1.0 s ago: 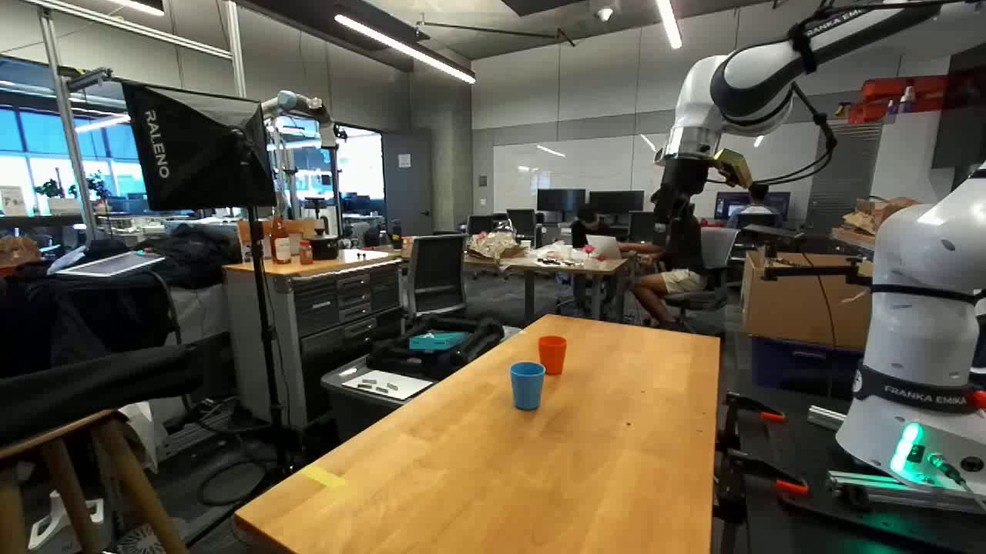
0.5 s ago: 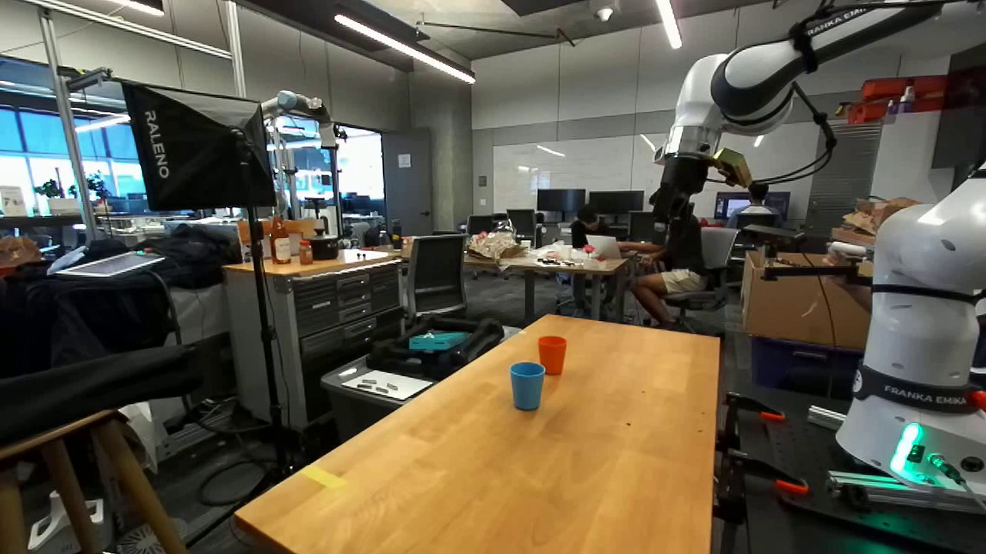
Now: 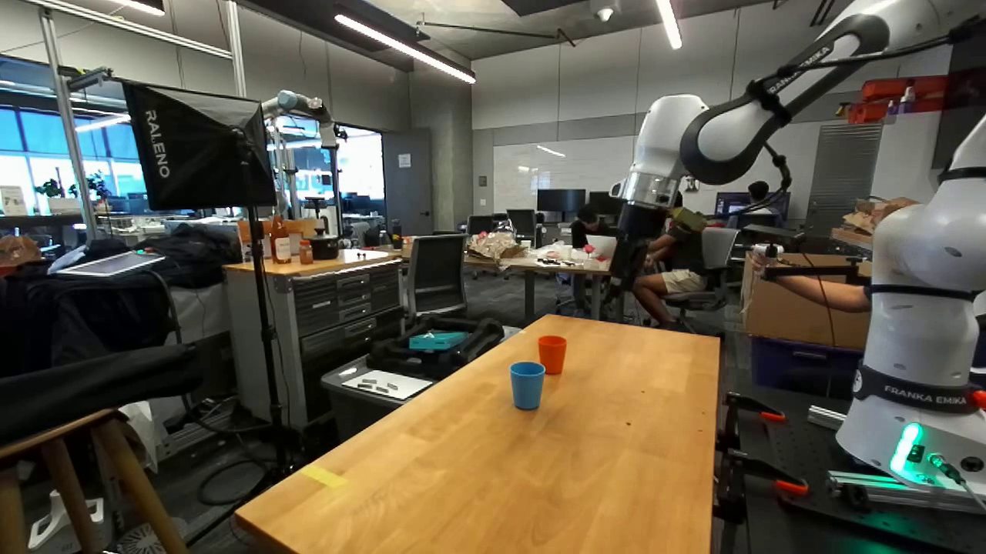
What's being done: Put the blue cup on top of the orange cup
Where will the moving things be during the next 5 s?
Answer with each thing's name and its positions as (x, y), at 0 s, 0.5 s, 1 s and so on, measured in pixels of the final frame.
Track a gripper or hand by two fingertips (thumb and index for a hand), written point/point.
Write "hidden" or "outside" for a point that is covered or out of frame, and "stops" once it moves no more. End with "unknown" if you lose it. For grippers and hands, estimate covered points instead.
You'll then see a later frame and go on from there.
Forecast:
blue plastic cup: (527, 385) (527, 385) (527, 385) (527, 385) (527, 386) (532, 369) (528, 326) (541, 305) (551, 302) (553, 317) (553, 339)
human hand: (763, 255)/(753, 260) (741, 262)/(732, 267) (719, 269)/(710, 274) (730, 273)/(720, 278) (741, 277)/(731, 282) (761, 269)/(753, 275) (768, 256)/(761, 262) (772, 267)/(763, 272) (768, 277)/(758, 282) (763, 280)/(754, 285) (767, 273)/(758, 278)
gripper: (625, 290)/(614, 297) (577, 319)/(561, 333) (535, 346)/(515, 361) (519, 374)/(498, 393) (517, 386)/(505, 397) (525, 375)/(524, 376) (518, 331)/(516, 332) (533, 304)/(532, 304) (544, 304)/(543, 304) (545, 321)/(544, 321) (547, 328)/(543, 331)

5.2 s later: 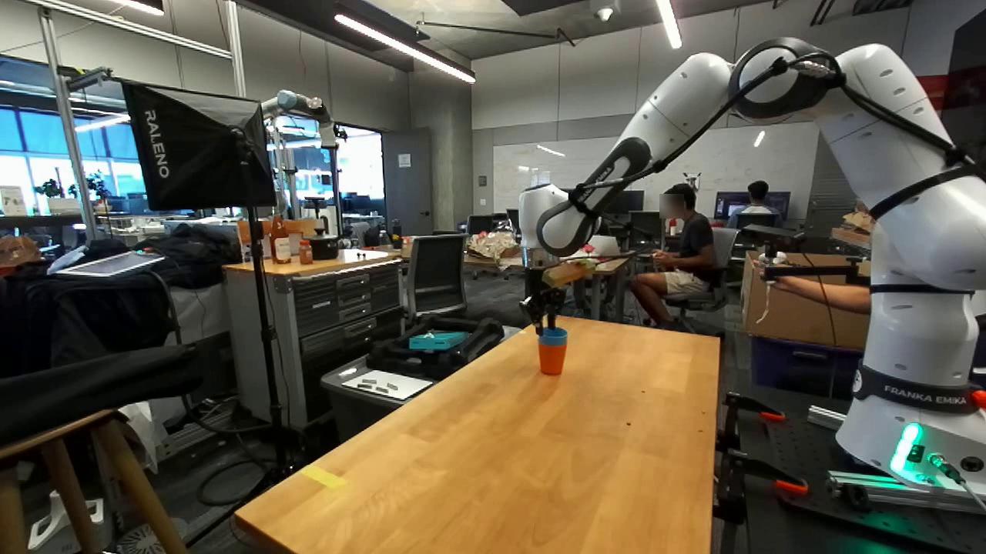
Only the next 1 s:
human hand: (770, 269)/(761, 274) (786, 251)/(779, 257) (792, 246)/(783, 252)
gripper: (551, 329)/(541, 334) (561, 306)/(538, 317) (565, 276)/(545, 284)

